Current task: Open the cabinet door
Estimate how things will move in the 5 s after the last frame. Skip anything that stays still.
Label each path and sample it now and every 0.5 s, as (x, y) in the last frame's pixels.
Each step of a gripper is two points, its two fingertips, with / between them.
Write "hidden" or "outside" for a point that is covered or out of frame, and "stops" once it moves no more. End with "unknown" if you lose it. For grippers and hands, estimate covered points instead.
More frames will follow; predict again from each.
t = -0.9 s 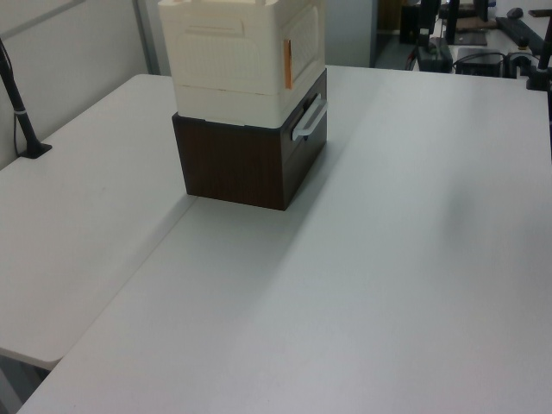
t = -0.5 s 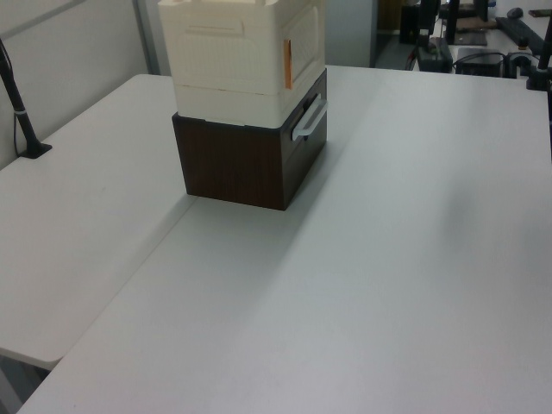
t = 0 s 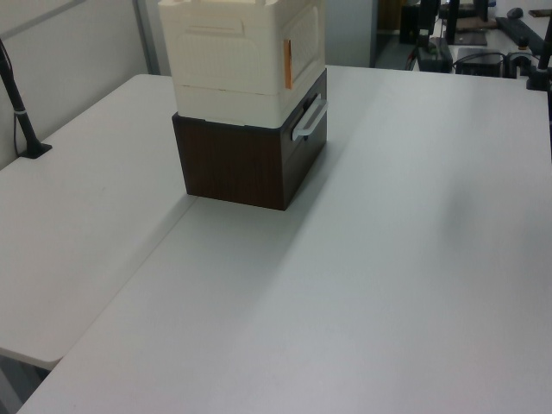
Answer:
gripper: (429, 32)/(424, 44) (429, 32)/(424, 44) (419, 27)/(414, 39) (390, 15)/(385, 27) (356, 8)/(353, 18) (325, 23)/(322, 32) (309, 32)/(305, 40) (301, 33)/(297, 40) (293, 39)/(288, 45) (291, 46)/(285, 52) (289, 48)/(283, 54)

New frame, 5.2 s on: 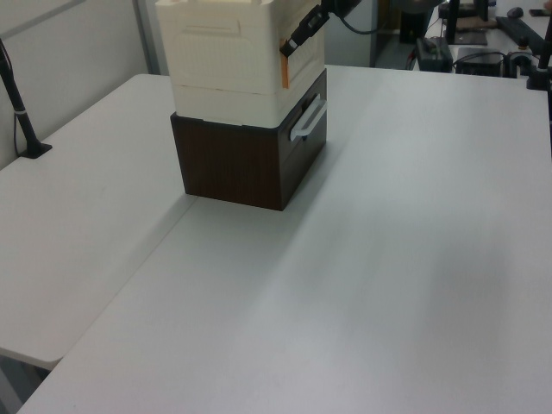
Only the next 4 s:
cream cabinet door with orange handle: (300, 44) (300, 44) (305, 46) (316, 46) (344, 43) (367, 35) (375, 28) (376, 24) (375, 23)
gripper: (286, 50)/(284, 52) (286, 51)/(284, 52) (297, 52)/(295, 54) (318, 52)/(316, 54) (376, 47)/(374, 50) (425, 27)/(422, 34) outside/(456, 9) outside (436, 9)/(426, 18)

